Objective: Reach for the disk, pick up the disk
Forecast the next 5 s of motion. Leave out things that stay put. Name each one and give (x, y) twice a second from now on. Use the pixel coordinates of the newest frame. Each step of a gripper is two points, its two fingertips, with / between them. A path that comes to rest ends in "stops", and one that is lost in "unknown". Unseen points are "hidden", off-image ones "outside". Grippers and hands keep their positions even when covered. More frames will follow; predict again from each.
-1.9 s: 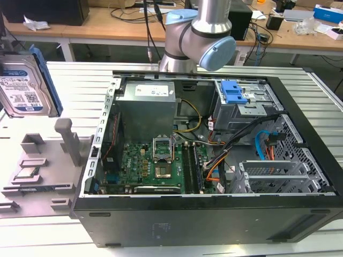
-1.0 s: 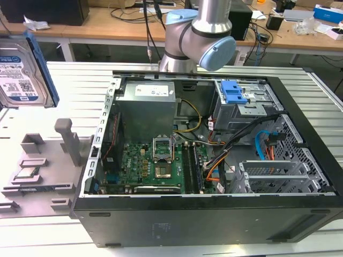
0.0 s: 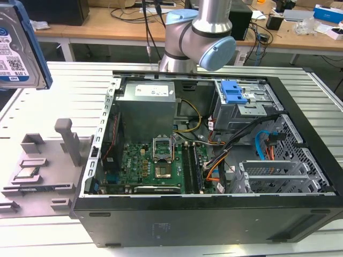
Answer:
hard disk in blue caddy: (6, 47) (2, 40) (1, 34) (0, 29) (2, 27) (4, 26) (7, 24) (9, 23) (20, 23) (34, 23) (47, 24)

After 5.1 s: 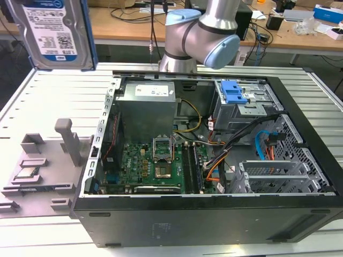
hard disk in blue caddy: (50, 24) (66, 25) (79, 25) (91, 25) (107, 26) (124, 26) (140, 27) (152, 27) (164, 27) (176, 28) (188, 28)
black two-finger gripper: (26, 3)/(32, 0) (44, 3)/(49, 0) (57, 4)/(62, 0) (70, 5)/(74, 0) (88, 6)/(92, 0) (106, 6)/(109, 1) (124, 7)/(126, 1) (137, 7)/(139, 1) (150, 8)/(151, 2) (163, 8)/(164, 2) (176, 9)/(176, 2)

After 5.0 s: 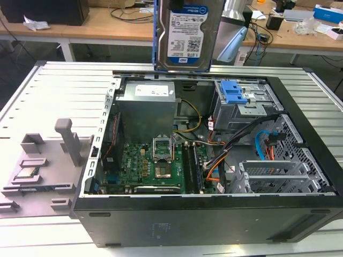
hard disk in blue caddy: (188, 28) (199, 28) (211, 29) (224, 29) (237, 30) (248, 30) (260, 30) (273, 31) (285, 32) (296, 32) (307, 32)
black two-finger gripper: (176, 9)/(176, 2) (190, 9)/(189, 3) (203, 9)/(201, 3) (217, 10)/(215, 4) (231, 11)/(228, 4) (243, 11)/(239, 5) (256, 12)/(253, 5) (271, 12)/(267, 6) (284, 13)/(279, 7) (296, 14)/(291, 7) (308, 15)/(302, 8)

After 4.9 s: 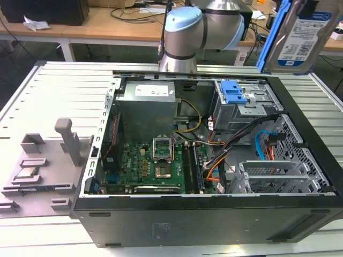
hard disk in blue caddy: (304, 32) (317, 33) (322, 33) (320, 33) (308, 32) (296, 32) (284, 31) (281, 32) (280, 33) (280, 34) (282, 35)
black two-finger gripper: (305, 14)/(300, 8) (320, 15)/(314, 9) (325, 16)/(318, 9) (323, 16)/(317, 9) (310, 15)/(304, 8) (297, 14)/(292, 8) (284, 14)/(279, 7) (281, 14)/(276, 7) (280, 15)/(275, 8) (280, 16)/(275, 9) (282, 17)/(277, 10)

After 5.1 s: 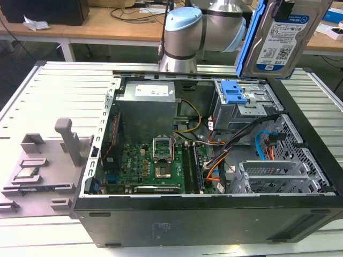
hard disk in blue caddy: (282, 35) (284, 38) (285, 40) (287, 42) (288, 44) (289, 46) (291, 47) (292, 49) (293, 50) (294, 51) (295, 53)
black two-finger gripper: (282, 17)/(277, 11) (284, 20)/(279, 13) (285, 22)/(281, 15) (287, 24)/(282, 17) (289, 25)/(284, 19) (290, 27)/(285, 20) (292, 29)/(287, 22) (293, 31)/(288, 24) (294, 32)/(288, 25) (294, 34)/(289, 27) (295, 36)/(290, 29)

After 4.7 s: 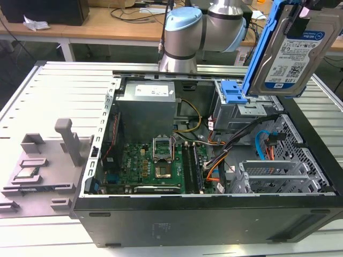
hard disk in blue caddy: (294, 52) (295, 54) (299, 59) (304, 66) (309, 72) (313, 78) (318, 84) (322, 90) (324, 98) (325, 106) (322, 115)
black two-finger gripper: (295, 34)/(289, 27) (296, 37)/(290, 30) (299, 42)/(294, 35) (305, 49)/(299, 41) (311, 55)/(304, 47) (316, 61)/(310, 53) (321, 68)/(315, 59) (326, 74)/(320, 65) (329, 82)/(322, 73) (330, 91)/(323, 82) (326, 100)/(320, 91)

